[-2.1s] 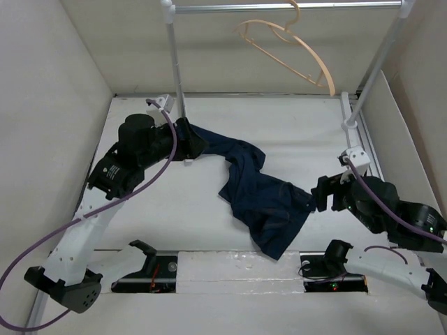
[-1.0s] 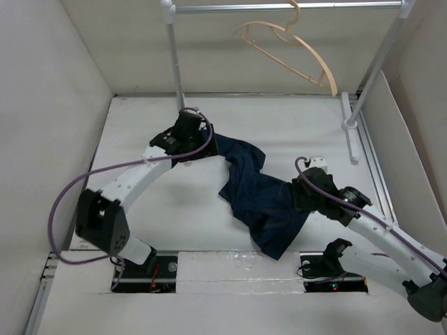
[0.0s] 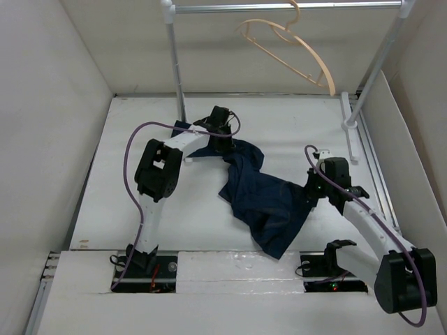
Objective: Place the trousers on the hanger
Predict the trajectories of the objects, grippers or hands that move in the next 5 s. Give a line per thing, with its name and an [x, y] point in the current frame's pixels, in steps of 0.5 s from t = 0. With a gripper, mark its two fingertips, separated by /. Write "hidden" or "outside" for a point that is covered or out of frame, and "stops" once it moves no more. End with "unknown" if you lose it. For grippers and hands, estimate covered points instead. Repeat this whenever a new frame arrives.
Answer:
dark blue denim trousers: [254, 190] [251, 150] [245, 159] [241, 202] [241, 202] [241, 202] [241, 202] [263, 184] [257, 187] stops
robot's left gripper: [232, 151]/[233, 151] [152, 94]/[154, 93] [129, 175]/[148, 164] [155, 152]/[177, 142] [164, 159]/[176, 149] [164, 159]/[172, 151] [160, 156]/[161, 155] [134, 112]/[135, 111] [164, 161]/[175, 151] [165, 159]/[166, 158] [135, 123]/[136, 122]
robot's right gripper: [304, 189]/[304, 189] [333, 113]/[333, 113] [319, 201]/[330, 200] [305, 185]/[319, 184] [301, 178]/[311, 177] [298, 182]/[312, 181] [303, 185]/[303, 185] [338, 135]/[338, 135] [343, 160]/[343, 160] [342, 159]/[342, 159] [350, 150]/[350, 150]

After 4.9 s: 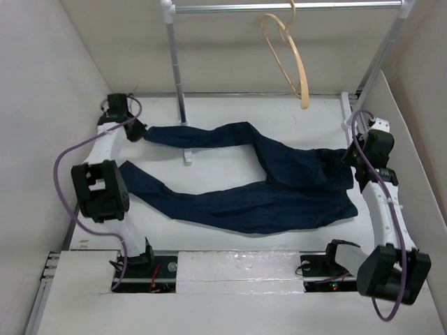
dark blue denim trousers: [257, 186] [252, 180] [252, 179] [245, 177] [244, 177] [244, 177] [244, 177] [244, 177] [243, 174] [240, 177] [239, 178]
robot's left gripper: [144, 135]/[145, 134] [103, 96]/[104, 95] [107, 107]/[108, 106] [106, 128]/[115, 116] [121, 159]/[126, 153] [122, 209]/[124, 194] [125, 201]/[125, 193] [122, 188]/[122, 186] [96, 158]/[97, 156] [104, 167]/[104, 165] [120, 142]/[121, 140]
robot's right gripper: [348, 152]/[348, 152] [358, 140]/[358, 140] [351, 139]/[351, 139] [330, 130]/[349, 134] [299, 153]/[299, 153] [282, 186]/[288, 181] [280, 189]/[285, 184] [281, 188]/[285, 185] [301, 188]/[309, 185] [325, 190]/[334, 191] [324, 212]/[336, 218]

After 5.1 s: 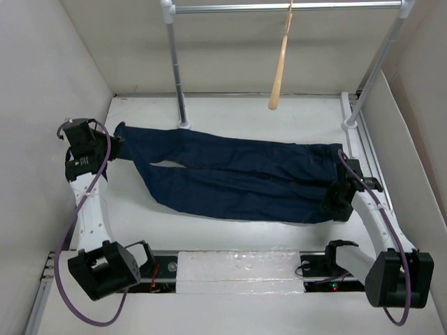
dark blue denim trousers: [239, 177] [238, 177] [237, 171] [240, 156] [235, 153] stops
robot's left gripper: [122, 140]/[122, 139] [125, 141]/[126, 139] [109, 143]/[109, 142] [95, 114]/[96, 112] [110, 124]/[111, 123] [105, 127]/[116, 115] [118, 169]/[120, 164] [123, 171]/[124, 162] [119, 155]/[120, 144] [121, 147]/[122, 146] [120, 147]/[120, 146]
robot's right gripper: [323, 213]/[334, 219] [317, 220]/[322, 223] [334, 186]/[334, 186] [338, 147]/[338, 147] [327, 133]/[331, 133] [322, 136]/[336, 136] [300, 171]/[306, 170] [295, 176]/[305, 175] [301, 177]/[314, 176] [320, 182]/[335, 190] [323, 160]/[334, 169]

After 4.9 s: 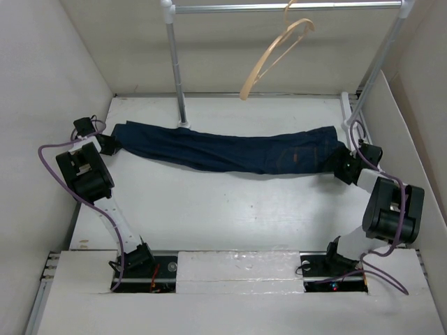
dark blue denim trousers: [234, 152] [235, 152] [241, 175] [240, 183] [238, 183] [237, 184] [236, 184] [232, 184] stops
robot's left gripper: [120, 147]/[120, 146] [115, 149]/[115, 148] [95, 171]/[95, 170] [98, 191]/[103, 180] [114, 179]/[121, 168] [123, 187]/[126, 179] [118, 162]/[119, 161] [107, 203]/[109, 198] [117, 159]/[127, 148] [125, 178]/[131, 173] [122, 185]/[126, 180]
robot's right gripper: [322, 164]/[335, 174] [332, 165]/[332, 165] [359, 185]/[359, 185] [349, 180]/[364, 192] [326, 163]/[326, 163] [291, 183]/[298, 180] [289, 186]/[299, 181] [297, 184]/[309, 180] [310, 160]/[328, 159] [307, 162]/[327, 160] [302, 166]/[321, 164]

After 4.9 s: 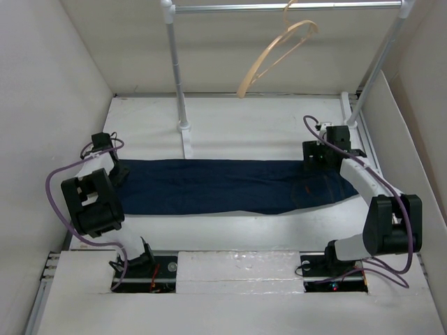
robot's left gripper: [121, 185]/[125, 180] [122, 183]/[126, 177] [123, 179]/[124, 178] [120, 178]/[122, 174] [120, 182]/[123, 178] [120, 182]/[121, 181] [118, 178]/[119, 176] [113, 159]/[114, 158] [118, 164]/[119, 163] stops
robot's right gripper: [304, 166]/[323, 164] [297, 172]/[315, 169] [297, 173]/[315, 169] [297, 173]/[315, 169] [297, 172]/[315, 168] [297, 171]/[315, 167] [297, 171]/[314, 167] [300, 168]/[318, 164] [326, 160]/[348, 163] [337, 169]/[355, 174] [349, 155]/[349, 155]

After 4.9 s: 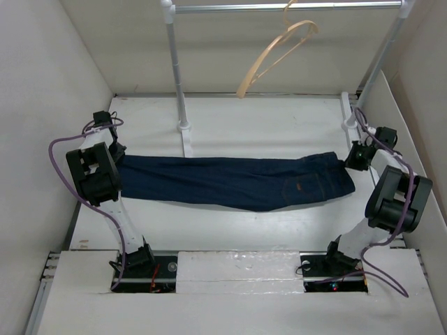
dark blue denim trousers: [230, 181] [229, 175] [229, 172] [228, 170] [228, 169] [228, 169] [238, 174] [256, 184] [249, 185] [228, 186] [200, 191]
robot's left gripper: [118, 164]/[119, 163] [118, 164]/[119, 163] [117, 164]/[118, 163] [114, 167]/[118, 162] [125, 146]/[136, 136] [219, 163]/[234, 160] [223, 181]/[237, 178] [259, 203]/[273, 204] [237, 171]/[251, 167] [154, 140]/[168, 130] [83, 105]/[95, 89]
robot's right gripper: [343, 164]/[343, 164] [358, 147]/[358, 147] [352, 143]/[352, 143] [344, 132]/[363, 137] [345, 158]/[362, 168] [337, 160]/[344, 166] [355, 160]/[355, 160] [368, 141]/[368, 141] [323, 136]/[323, 136] [215, 143]/[215, 143] [133, 180]/[142, 169]

